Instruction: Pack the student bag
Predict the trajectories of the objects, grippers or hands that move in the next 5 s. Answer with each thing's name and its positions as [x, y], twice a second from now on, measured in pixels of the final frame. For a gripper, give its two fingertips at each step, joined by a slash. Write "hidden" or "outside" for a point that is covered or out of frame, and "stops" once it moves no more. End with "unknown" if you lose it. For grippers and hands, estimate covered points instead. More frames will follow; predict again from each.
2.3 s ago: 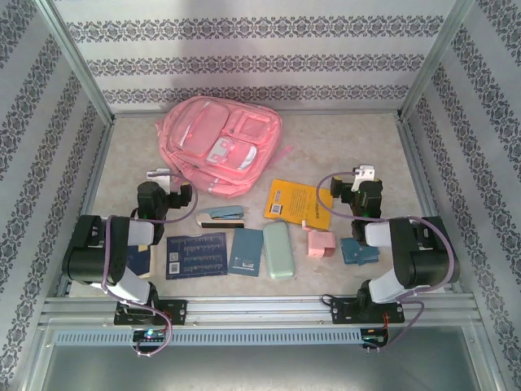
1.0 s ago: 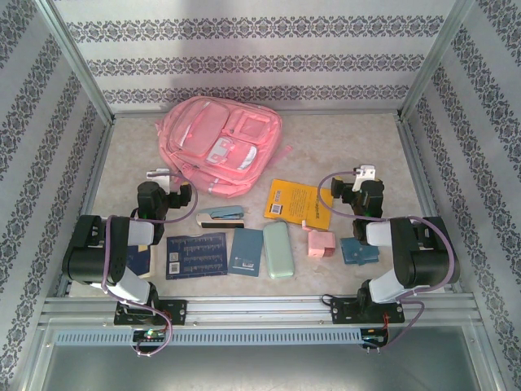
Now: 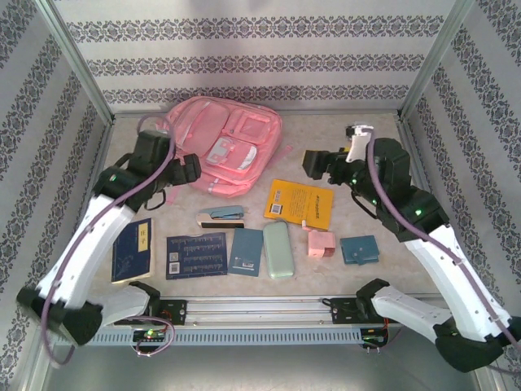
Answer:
pink backpack: [220, 145] [220, 145] [221, 145] [225, 146] [217, 140] [222, 148] [227, 155] [232, 160] [237, 160] [241, 159] [248, 153]
robot's left gripper: [158, 170]/[192, 165] [165, 145]/[190, 136] [175, 132]/[190, 129] [188, 127]/[188, 127] [193, 116]/[193, 116] [191, 140]/[191, 139] [206, 146]/[206, 146] [217, 144]/[218, 144] [221, 146]/[221, 145] [218, 145]/[226, 139] [220, 182]/[231, 179]
robot's right gripper: [306, 153]/[336, 151] [294, 183]/[320, 189] [292, 198]/[314, 204] [275, 185]/[293, 190] [271, 187]/[274, 188] [260, 186]/[264, 187] [263, 155]/[276, 155] [250, 161]/[264, 165] [246, 154]/[256, 161] [251, 155]/[251, 155] [256, 141]/[256, 142]

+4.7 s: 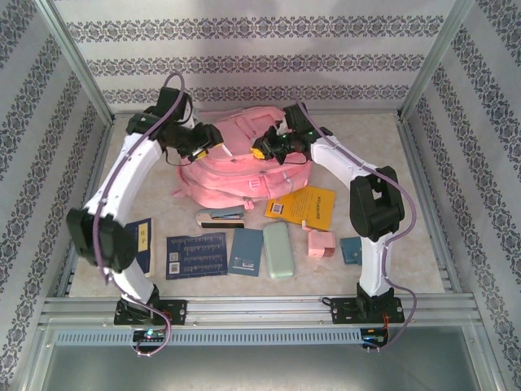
pink backpack: [243, 159] [252, 150] [252, 150] [251, 150] [250, 150] [250, 151] [250, 150] [249, 150] [248, 150] [250, 150] [253, 150]
robot's left gripper: [208, 152]/[221, 144] [220, 204]/[233, 201] [226, 197]/[240, 195] [229, 190]/[244, 191] [224, 187]/[231, 187] [220, 193]/[230, 193] [223, 192]/[234, 193] [221, 187]/[234, 188] [220, 183]/[228, 184] [218, 184]/[229, 186] [222, 183]/[223, 184]
robot's right gripper: [252, 150]/[253, 151] [256, 138]/[256, 138] [257, 138]/[257, 138] [255, 137]/[255, 137] [254, 136]/[254, 137] [253, 138]/[254, 139] [253, 136]/[253, 137] stops

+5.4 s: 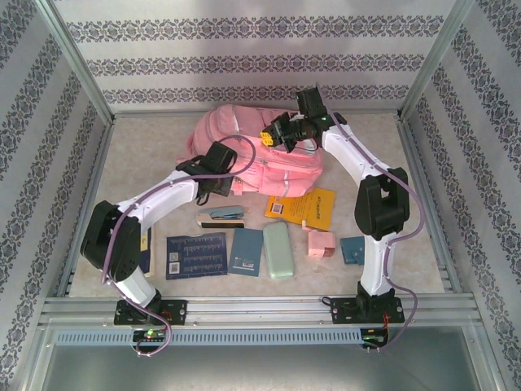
pink backpack: [256, 151] [263, 153] [267, 153] [262, 152] [259, 152] [259, 152] [261, 153] [268, 153] [277, 151] [283, 149] [286, 152]
robot's left gripper: [218, 181]/[218, 181] [215, 184]/[225, 186] [230, 187]/[245, 191] [234, 188]/[247, 193] [235, 184]/[239, 186] [230, 184]/[232, 184] [221, 180]/[221, 180] [224, 178]/[225, 178] [243, 175]/[243, 175] [258, 175]/[258, 175] [263, 177]/[263, 176]
robot's right gripper: [261, 138]/[261, 138] [263, 142]/[263, 142] [263, 138]/[263, 138] [259, 136]/[259, 137] [257, 134]/[257, 135] [259, 137]/[259, 137] [267, 138]/[267, 139] [262, 123]/[272, 132] [283, 167]/[297, 181] [282, 170]/[291, 184] [302, 164]/[302, 165]

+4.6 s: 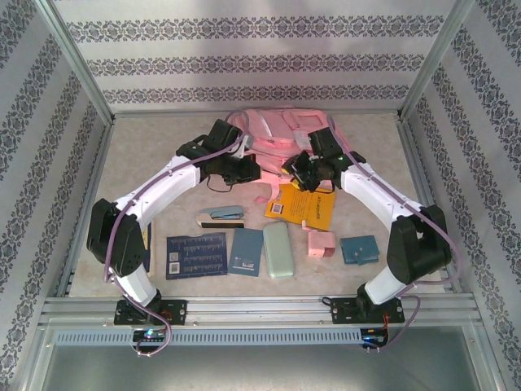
robot's left gripper: [260, 177]/[260, 177] [262, 178]/[262, 178] [257, 195]/[271, 197] [265, 197]/[278, 202] [265, 198]/[274, 202] [264, 200]/[264, 200] [260, 195]/[260, 195] [271, 194]/[271, 194] [274, 192]/[274, 192] [266, 190]/[267, 190] [245, 184]/[245, 184]
robot's right gripper: [285, 170]/[292, 180] [304, 165]/[304, 165] [296, 170]/[302, 175] [320, 178]/[324, 181] [322, 183]/[326, 187] [320, 183]/[322, 185] [301, 179]/[308, 188] [286, 178]/[293, 195] [288, 186]/[289, 189] [297, 185]/[298, 187] [304, 176]/[305, 178]

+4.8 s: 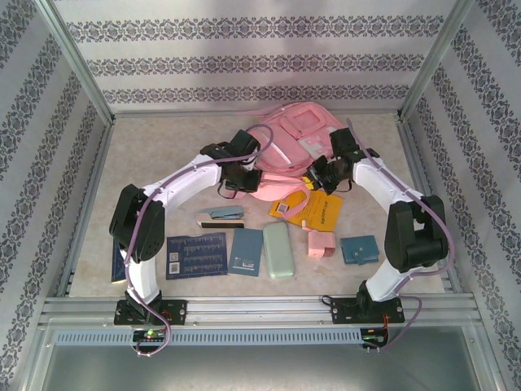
pink backpack: [294, 149] [280, 146] [274, 144] [279, 146] [280, 147] [281, 147] [283, 147] [271, 146] [259, 146] [254, 147] [249, 149]
robot's left gripper: [253, 187]/[253, 187] [241, 181]/[242, 181] [257, 181]/[257, 181] [269, 175]/[269, 175] [274, 180]/[274, 180] [273, 181]/[273, 181] [261, 185]/[261, 185] [239, 182]/[239, 182] [235, 181]/[236, 181] [249, 184]/[249, 184] [253, 186]/[253, 186]
robot's right gripper: [305, 181]/[306, 183] [296, 161]/[302, 169] [299, 151]/[314, 164] [298, 167]/[308, 182] [286, 163]/[292, 175] [291, 172]/[292, 173] [301, 171]/[301, 172] [301, 167]/[301, 167] [285, 143]/[291, 148] [284, 153]/[294, 164] [262, 164]/[271, 177]

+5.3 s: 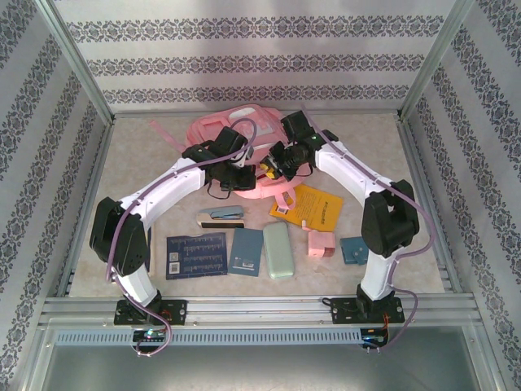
pink backpack: [246, 150] [248, 148] [253, 147] [255, 150] [254, 155] [247, 158] [239, 156] [238, 155] [232, 153] [229, 148] [234, 148]
robot's left gripper: [253, 186]/[253, 186] [246, 187]/[246, 187] [228, 181]/[228, 181] [213, 174]/[213, 174] [202, 167]/[204, 166] [169, 163]/[182, 157] [164, 181]/[178, 173] [155, 178]/[169, 170] [154, 180]/[168, 172] [166, 190]/[179, 182] [191, 179]/[207, 175]
robot's right gripper: [263, 169]/[266, 173] [273, 167]/[273, 167] [278, 158]/[278, 158] [278, 154]/[278, 154] [272, 147]/[273, 148] [250, 134]/[250, 134] [235, 126]/[236, 126] [219, 101]/[219, 101] [215, 102]/[216, 103] [239, 120]/[252, 124] [259, 131]/[271, 134]

